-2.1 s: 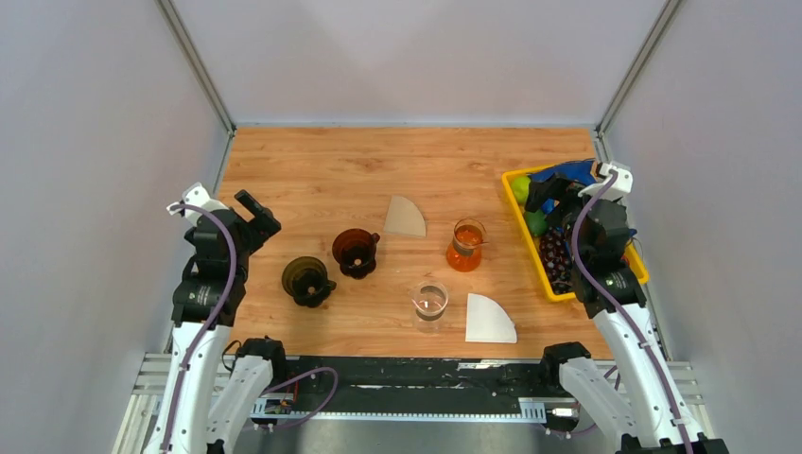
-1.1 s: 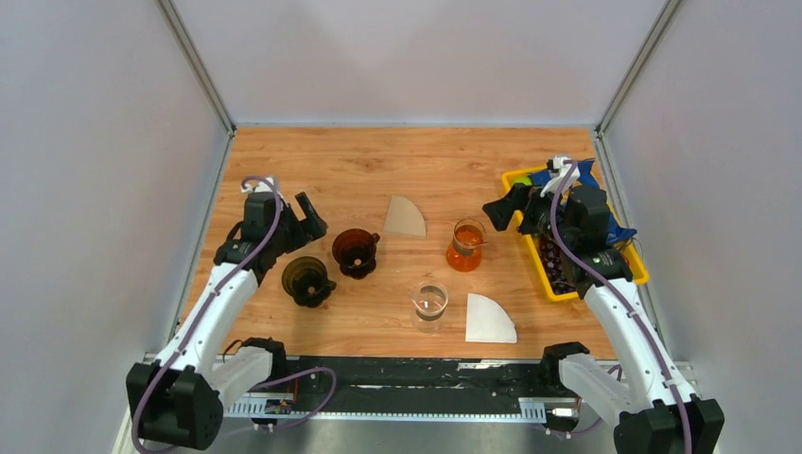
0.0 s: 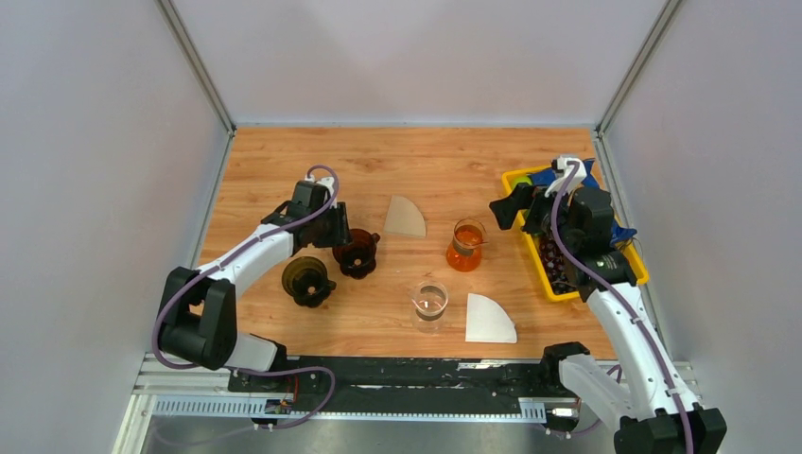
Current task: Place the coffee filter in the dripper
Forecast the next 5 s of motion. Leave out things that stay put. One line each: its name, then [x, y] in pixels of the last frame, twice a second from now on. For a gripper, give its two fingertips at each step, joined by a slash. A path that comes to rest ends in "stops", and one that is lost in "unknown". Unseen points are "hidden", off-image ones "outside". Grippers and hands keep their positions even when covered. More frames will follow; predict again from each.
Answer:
brown coffee dripper: [356, 252] [363, 247] [373, 225] [413, 203] [454, 200] [471, 209] [475, 213] stops
robot's left gripper: [338, 241]/[352, 240] [346, 240]/[346, 240] [353, 220]/[353, 220] [397, 183]/[397, 183] [447, 191]/[447, 191] [459, 195]/[459, 195] [462, 199]/[462, 199] [461, 204]/[462, 204] [448, 200]/[471, 207] [443, 188]/[473, 201] [354, 204]/[391, 212]
robot's right gripper: [492, 203]/[525, 200] [495, 203]/[529, 199] [496, 203]/[530, 200] [524, 192]/[562, 198] [542, 193]/[580, 207] [540, 194]/[578, 208] [540, 195]/[578, 209] [539, 196]/[577, 209] [539, 196]/[577, 209] [526, 220]/[562, 233] [493, 276]/[526, 283]

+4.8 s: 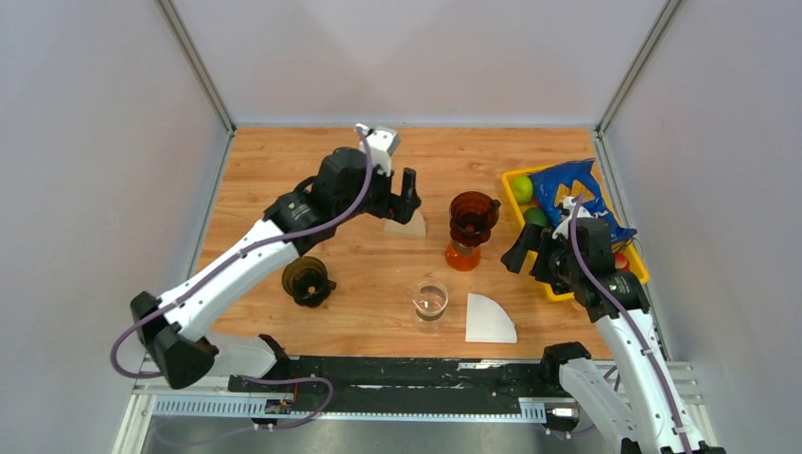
white paper coffee filter: [489, 320] [489, 320] [489, 320] [489, 320] [483, 321] [480, 323] [476, 324] [481, 320] [482, 265] [467, 235] [458, 225]
robot's left gripper: [385, 188]/[420, 201] [326, 225]/[364, 228] [323, 223]/[360, 225] [322, 223]/[360, 225] [322, 223]/[360, 225] [322, 225]/[360, 227] [321, 227]/[359, 228] [320, 229]/[358, 230] [352, 223]/[386, 230] [423, 231]/[444, 241] [443, 233]/[450, 237]
robot's right gripper: [503, 258]/[537, 267] [473, 298]/[508, 302] [483, 306]/[519, 314] [484, 311]/[514, 318] [493, 313]/[502, 316] [478, 315]/[499, 320] [473, 321]/[489, 322] [482, 318]/[485, 319] [486, 264]/[491, 265] [471, 232]/[477, 233] [459, 222]/[466, 223]

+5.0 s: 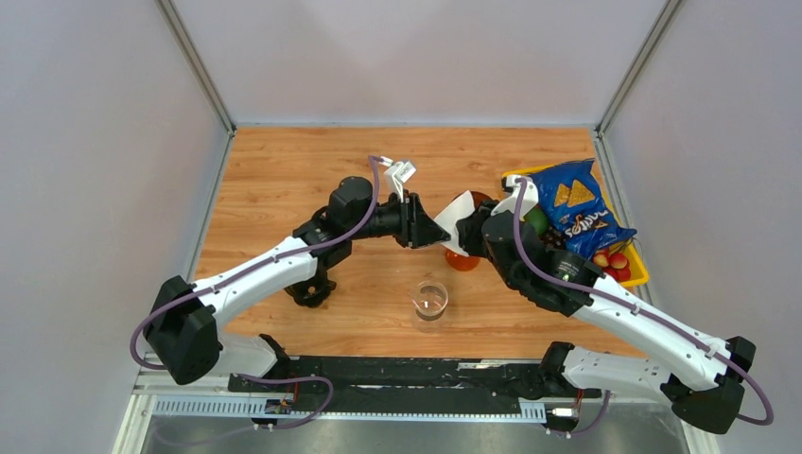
white paper coffee filter: [457, 225] [448, 225] [430, 225] [425, 229] [424, 231] [426, 231] [427, 233] [427, 233] [427, 240] [429, 245] [431, 247]
robot's left gripper: [444, 233]/[450, 236] [446, 236]/[446, 236] [420, 233]/[420, 233] [413, 237]/[413, 237] [413, 239]/[413, 239] [414, 238]/[414, 238] [416, 241]/[416, 241] [416, 241]/[416, 241] [417, 242]/[417, 242] [419, 245]/[419, 245] [423, 247]/[423, 247]
robot's right gripper: [459, 222]/[466, 223] [451, 222]/[479, 224] [470, 213]/[509, 212] [450, 230]/[482, 215] [444, 231]/[475, 214] [437, 243]/[463, 221] [448, 231]/[478, 212] [449, 230]/[480, 213] [441, 237]/[467, 215] [441, 248]/[465, 221] [437, 254]/[457, 225]

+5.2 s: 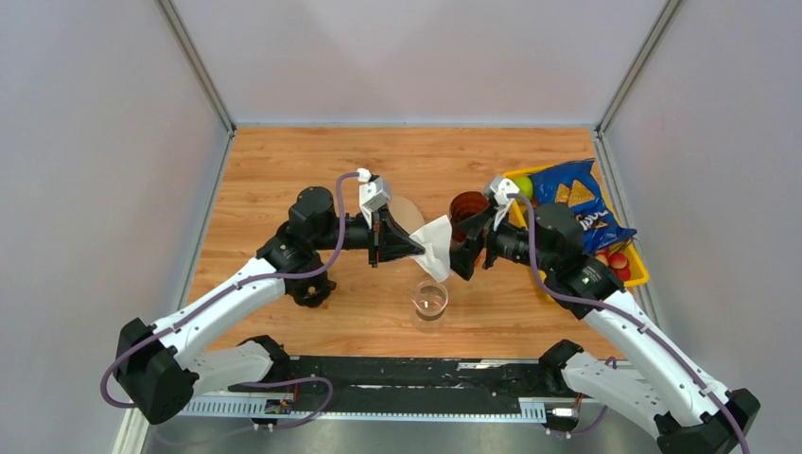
white paper coffee filter: [432, 247] [430, 243] [431, 241] [433, 239] [434, 236] [434, 239] [434, 246] [432, 259] [432, 262] [435, 244] [442, 207]
robot's left gripper: [424, 249]/[424, 249] [426, 250]/[426, 250] [426, 249]/[426, 249] [423, 244]/[423, 244] [422, 240]/[422, 240] [422, 242]/[422, 242] [422, 249]/[422, 249] [419, 265]/[419, 265] [420, 267]/[420, 267] [419, 235]/[421, 271] [386, 181]/[414, 202]
robot's right gripper: [435, 254]/[455, 226] [429, 256]/[446, 228] [428, 230]/[452, 212] [447, 226]/[476, 209] [461, 252]/[490, 232] [452, 246]/[480, 227] [442, 247]/[465, 224] [436, 263]/[447, 240] [431, 267]/[434, 250] [433, 251]/[433, 251] [445, 195]/[445, 195]

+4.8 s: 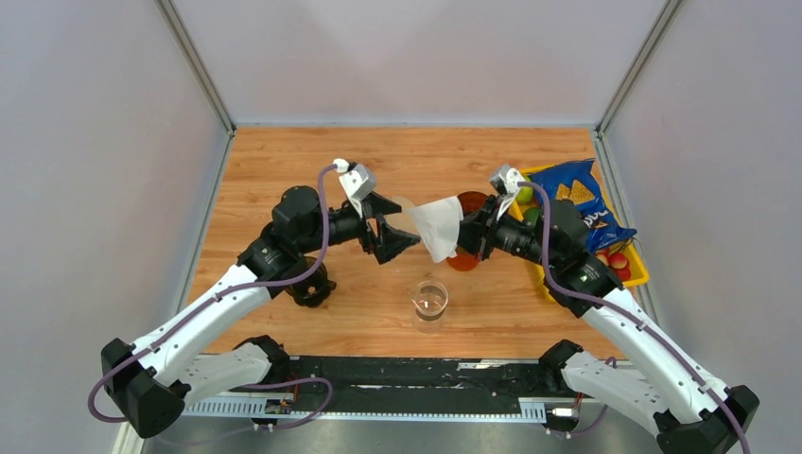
white paper coffee filter: [439, 227] [446, 183] [441, 186] [440, 186] [440, 184] [435, 188] [430, 191] [426, 192] [425, 192] [429, 193] [437, 194]
robot's left gripper: [401, 208]/[419, 237] [397, 183]/[426, 205] [410, 185]/[438, 206] [415, 181]/[443, 201] [407, 179]/[438, 195] [394, 172]/[429, 183] [394, 170]/[429, 179] [401, 178]/[420, 183] [401, 180]/[407, 181] [400, 183]/[411, 186] [400, 180]/[431, 196]
robot's right gripper: [440, 227]/[440, 227] [444, 183]/[444, 183] [439, 189]/[439, 189] [438, 189]/[438, 189] [435, 187]/[435, 187] [434, 189]/[434, 189] [430, 192]/[430, 192] [433, 191]/[433, 191] [439, 189]/[439, 189] [443, 191]/[443, 191] [447, 190]/[447, 190]

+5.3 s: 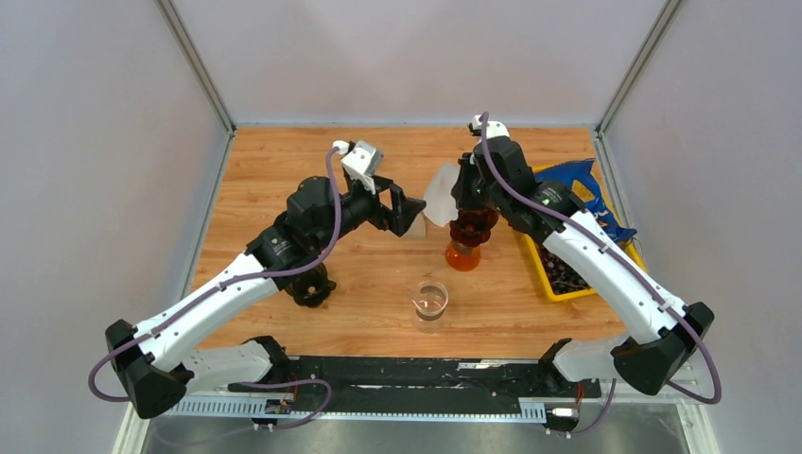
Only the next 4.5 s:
white paper coffee filter: [442, 196] [469, 207] [477, 211] [474, 205] [472, 204] [471, 203] [470, 204] [472, 205] [479, 207] [478, 208]
robot's left gripper: [393, 181]/[425, 201] [371, 182]/[407, 196] [367, 189]/[403, 201] [365, 191]/[401, 204] stops
robot's right gripper: [455, 190]/[455, 190] [482, 207]/[482, 207] [491, 215]/[492, 215] [488, 217]/[488, 217] [484, 218]/[488, 218] [479, 209]/[495, 209] [484, 187]/[503, 188] [470, 188]/[479, 187] [475, 208]/[482, 207] [473, 212]/[480, 211]

